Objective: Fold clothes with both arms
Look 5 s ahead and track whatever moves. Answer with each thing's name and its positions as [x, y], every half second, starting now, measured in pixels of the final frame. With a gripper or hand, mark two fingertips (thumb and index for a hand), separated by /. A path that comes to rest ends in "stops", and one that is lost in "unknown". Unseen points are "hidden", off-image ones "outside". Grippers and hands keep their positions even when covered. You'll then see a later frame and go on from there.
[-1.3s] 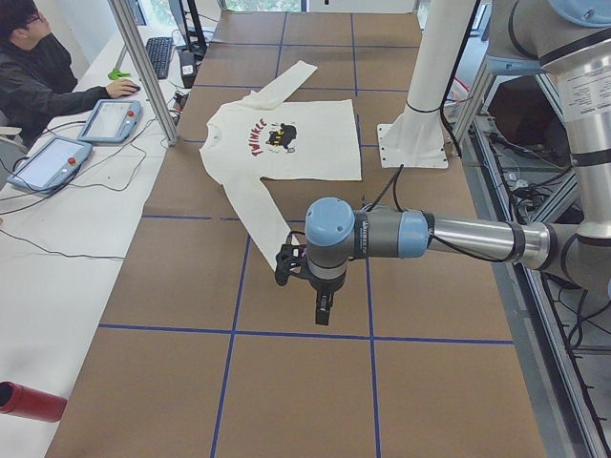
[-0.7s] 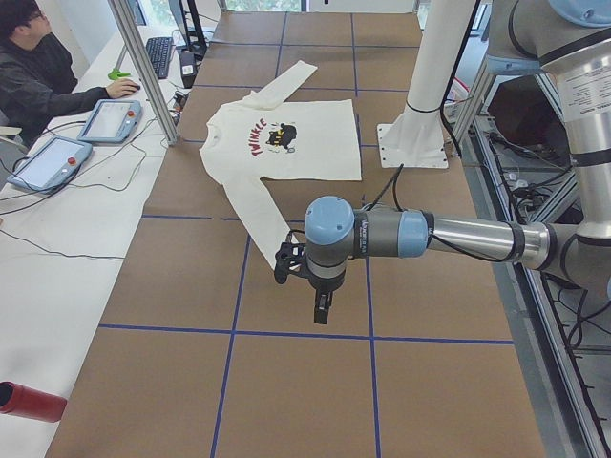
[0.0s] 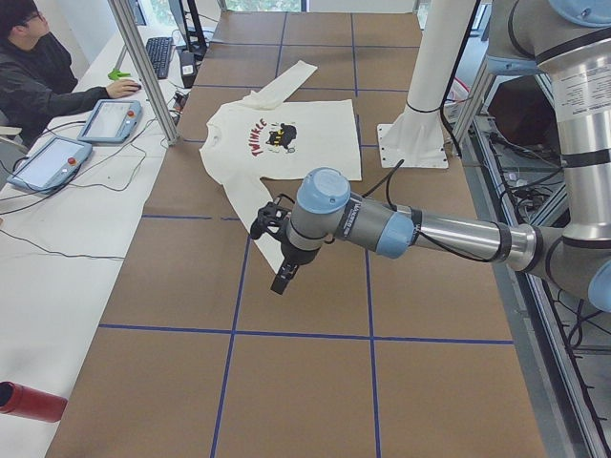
robot's left gripper: [280, 290]/[297, 262] [251, 265]/[274, 241] stops
robot's right gripper: outside outside [301, 14]/[300, 8] [300, 46]/[300, 41] [297, 60]/[296, 56] [299, 63]/[299, 60] [301, 63]/[301, 60] [299, 62]/[299, 62] [296, 56]/[296, 56] [279, 55]/[279, 55] [260, 60]/[260, 60]

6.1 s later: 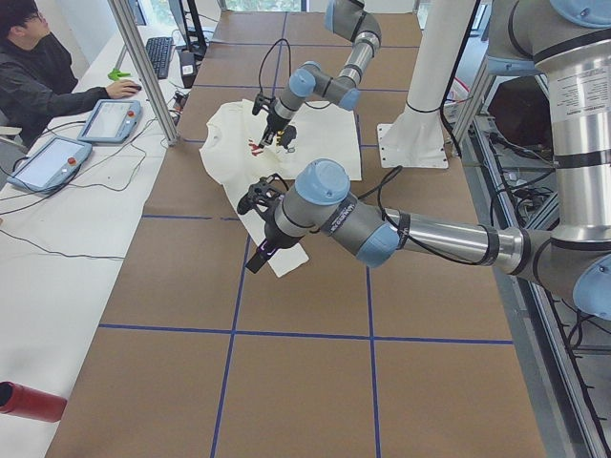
robot's left gripper: [251, 267]/[273, 241] [251, 267]/[273, 242] [249, 259]/[272, 235] [270, 240]/[290, 217] [281, 244]/[298, 222] [292, 255]/[308, 235] [296, 267]/[311, 249] [295, 266]/[310, 249] [296, 265]/[307, 253] [300, 261]/[303, 257] [296, 238]/[296, 238]
robot's right gripper: [260, 147]/[260, 147] [254, 153]/[257, 147] [240, 138]/[248, 124] [234, 100]/[239, 87] [244, 58]/[242, 48] [264, 31]/[259, 23] [271, 27]/[266, 20] stops

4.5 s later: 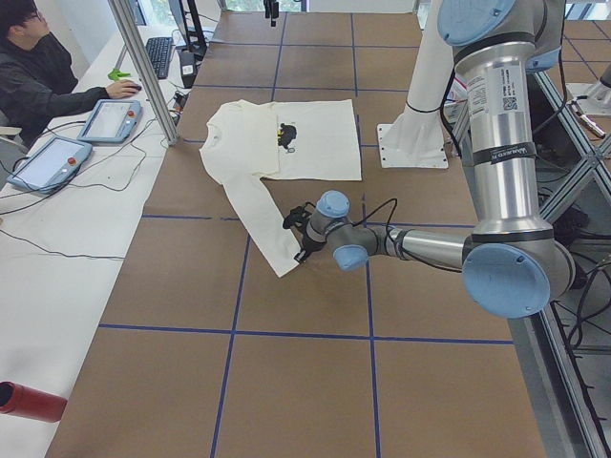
cream long-sleeve printed shirt: [273, 159] [273, 155] [274, 151] [275, 146] [277, 141] stops
robot's left gripper: [300, 261]/[303, 257] [295, 237]/[295, 236] [256, 182]/[256, 182] [243, 120]/[243, 120] [250, 89]/[250, 89] [268, 95]/[268, 94] [269, 90]/[270, 88] [270, 90]/[276, 79] [259, 106]/[271, 92] [245, 134]/[262, 121] [236, 157]/[257, 146]
robot's right gripper: [274, 27]/[268, 19] [274, 27]/[269, 20] [275, 27]/[270, 19] [274, 25]/[270, 17] [274, 25]/[270, 17] [274, 24]/[270, 16] [274, 24]/[270, 16] [274, 25]/[269, 17] [270, 37]/[266, 30] [264, 67]/[265, 57] [259, 101]/[264, 88]

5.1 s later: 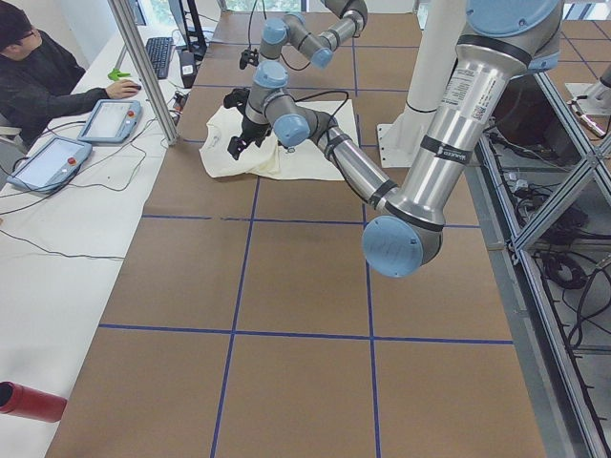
robot's left gripper: [236, 158]/[257, 147] [236, 161]/[257, 149] [236, 162]/[257, 150] [236, 162]/[257, 150] [237, 162]/[257, 150] [237, 161]/[257, 149] [237, 160]/[257, 148] [236, 158]/[256, 146] [248, 158]/[258, 140] [249, 165]/[251, 148] [258, 168]/[259, 155]
robot's right gripper: [259, 105]/[264, 93] [262, 119]/[266, 110] [264, 127]/[267, 120] [266, 128]/[268, 122] [267, 124]/[267, 124] [260, 115]/[260, 115] [255, 103]/[255, 103] [255, 105]/[255, 98] [252, 87]/[253, 75] [250, 64]/[249, 54] [251, 59]/[250, 49]

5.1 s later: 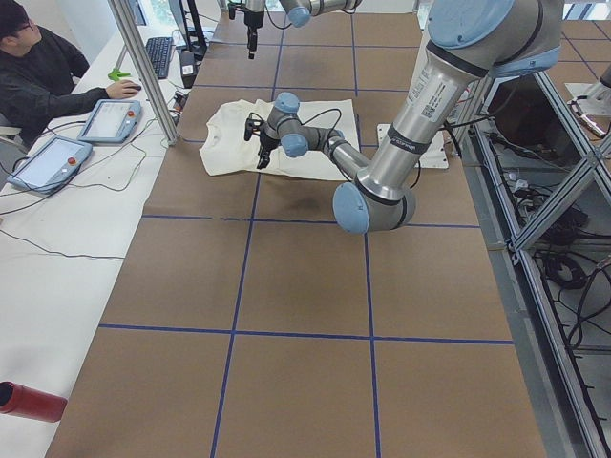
person's hand: [128, 84]/[140, 87] [128, 84]/[140, 87] [128, 84]/[140, 87] [128, 84]/[140, 87] [127, 83]/[138, 86] [117, 80]/[127, 84] [97, 75]/[104, 81] [88, 73]/[93, 80] outside outside outside
robot's left gripper: [259, 168]/[260, 156] [263, 169]/[264, 159] [263, 165]/[263, 164] [262, 164]/[262, 164] [258, 167]/[262, 158] [256, 169]/[263, 158] [257, 171]/[263, 161] [260, 171]/[264, 163] [259, 167]/[260, 166] [253, 175]/[254, 174] [249, 180]/[252, 175]

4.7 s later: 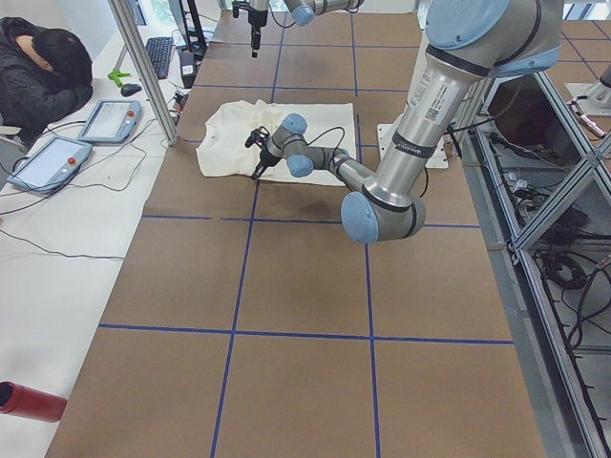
robot's left gripper: [253, 178]/[254, 177] [248, 178]/[254, 169] [262, 167]/[268, 148] [295, 167]/[297, 145] [326, 173]/[323, 158] [344, 185]/[340, 171] [349, 187]/[346, 174] [353, 187]/[350, 175] [352, 181]/[351, 180] [352, 176]/[351, 176] [351, 171]/[351, 171]
robot's right gripper: [255, 57]/[254, 48] [257, 58]/[256, 48] [282, 62]/[286, 55] [315, 73]/[320, 70] [332, 80]/[339, 77] [333, 81]/[340, 78] [334, 81]/[340, 79] [334, 82]/[341, 79] [335, 82]/[342, 80] [337, 84]/[344, 82] [343, 91]/[350, 88]

